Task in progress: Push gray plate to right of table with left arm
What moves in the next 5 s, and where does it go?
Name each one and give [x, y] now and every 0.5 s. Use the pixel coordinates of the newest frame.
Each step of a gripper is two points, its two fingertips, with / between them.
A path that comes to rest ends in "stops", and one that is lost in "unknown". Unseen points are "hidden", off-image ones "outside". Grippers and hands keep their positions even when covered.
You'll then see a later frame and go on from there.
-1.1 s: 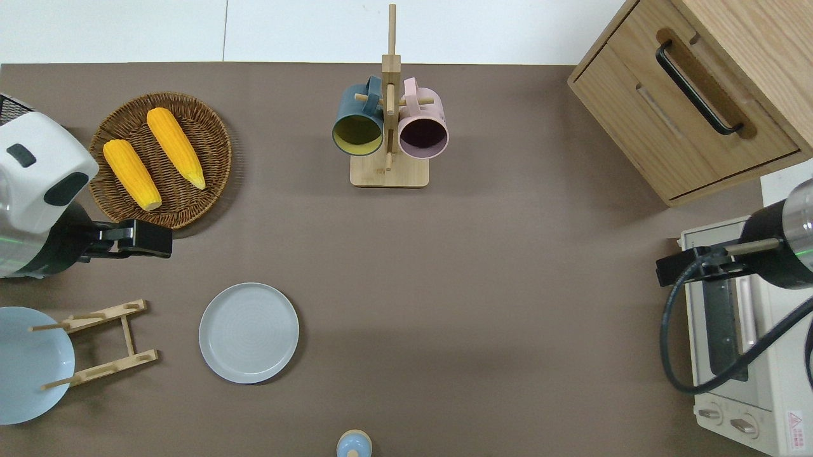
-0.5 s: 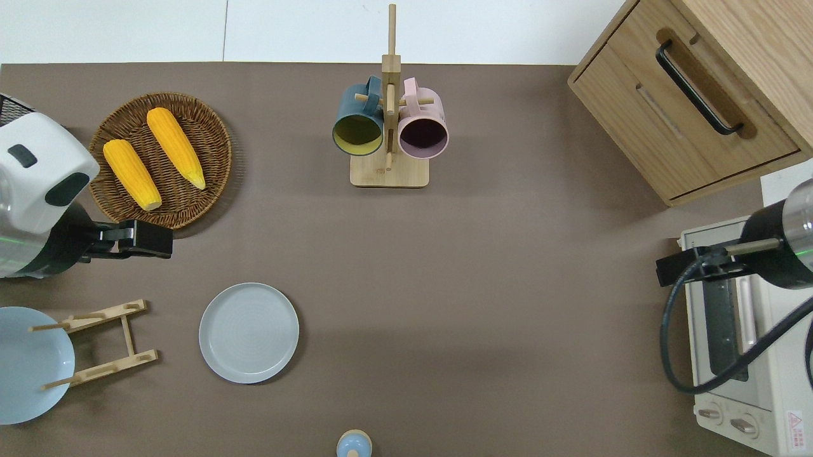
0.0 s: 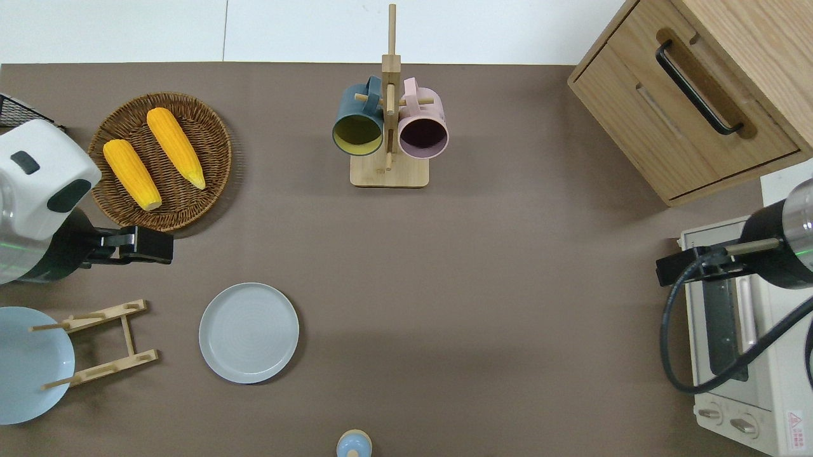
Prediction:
gray plate: [249, 333] [249, 333] [249, 333] [249, 333] [249, 333] [249, 333] [245, 333] [245, 333] [268, 326] [321, 315] [406, 301]
left gripper: [173, 239]/[171, 261] [179, 272]/[178, 292] [194, 328]/[193, 342] [203, 339]/[203, 352] [214, 334]/[214, 347] [216, 330]/[216, 341] [217, 329]/[217, 340] [217, 329]/[217, 340] [241, 323]/[243, 336] [298, 316]/[302, 328] [389, 305]/[395, 317]

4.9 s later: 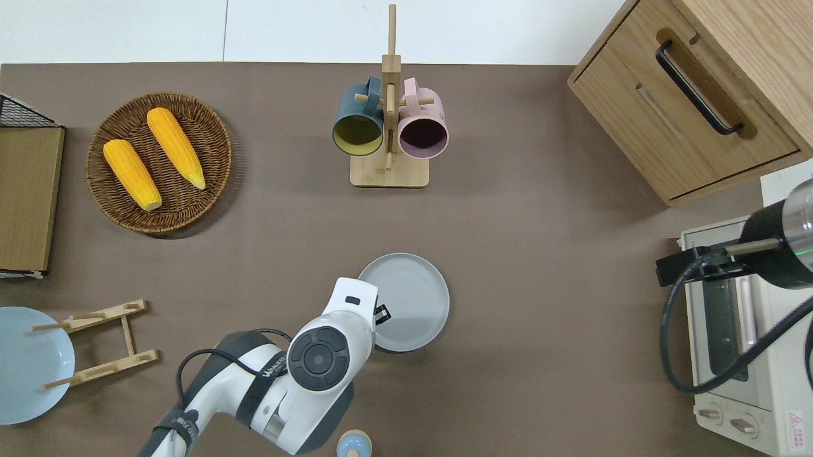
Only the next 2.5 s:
gray plate: [401, 302] [436, 296] [455, 294] stops
left gripper: [384, 306]/[390, 317] [421, 301]/[427, 312] [442, 298]/[450, 310] [411, 286]/[415, 300] [376, 275]/[377, 290] [319, 268]/[319, 285]

